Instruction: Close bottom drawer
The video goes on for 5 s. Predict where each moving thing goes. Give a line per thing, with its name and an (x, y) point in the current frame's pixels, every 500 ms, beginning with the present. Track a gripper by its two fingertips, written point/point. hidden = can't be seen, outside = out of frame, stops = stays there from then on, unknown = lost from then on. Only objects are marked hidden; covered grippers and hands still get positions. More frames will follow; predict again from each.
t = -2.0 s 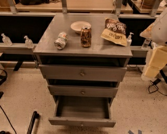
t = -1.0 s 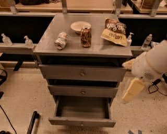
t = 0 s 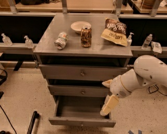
robot gripper with yellow fingers: (102, 83)/(102, 114) (101, 89)/(102, 117) (101, 99)/(104, 123) (100, 108)/(104, 129) (99, 112)/(103, 132) (98, 117)/(103, 133) (99, 124)/(103, 133) (98, 125)/(102, 133) (97, 129)/(101, 133) (95, 132)/(99, 133) (94, 133)/(97, 133)

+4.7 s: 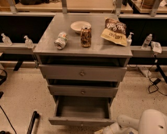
robot gripper with yellow fingers: (94, 133)/(99, 133) (93, 133)/(97, 133) (92, 133)/(95, 133) (90, 133)/(92, 133) (89, 133)/(90, 133) (88, 131)/(89, 132) (88, 128)/(88, 130) (87, 126)/(88, 128) (86, 124)/(86, 126) (85, 123)/(85, 124) (84, 122)/(85, 123)

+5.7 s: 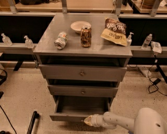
grey wooden drawer with knob: (82, 109) (82, 108) (82, 108) (82, 108) (82, 107) (82, 106) (82, 106) stops
robot gripper with yellow fingers: (84, 120)/(85, 122) (85, 119)/(86, 120) (87, 118)/(87, 119) (87, 117)/(87, 119) (88, 116)/(88, 118) (88, 115)/(88, 116) (88, 114)/(88, 115) (88, 112)/(88, 113) (87, 111)/(87, 113) (87, 113)/(87, 114) (88, 116)/(88, 117)

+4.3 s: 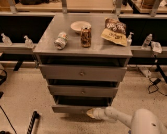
robot gripper with yellow fingers: (87, 112)/(87, 113) (87, 115)/(88, 116) (88, 118)/(88, 119) (88, 114)/(88, 116) (87, 112)/(87, 113) (88, 109)/(88, 111) (88, 110)/(89, 111) (88, 112)/(88, 113) (86, 114)/(86, 115) (85, 113)/(86, 114) (85, 110)/(85, 111)

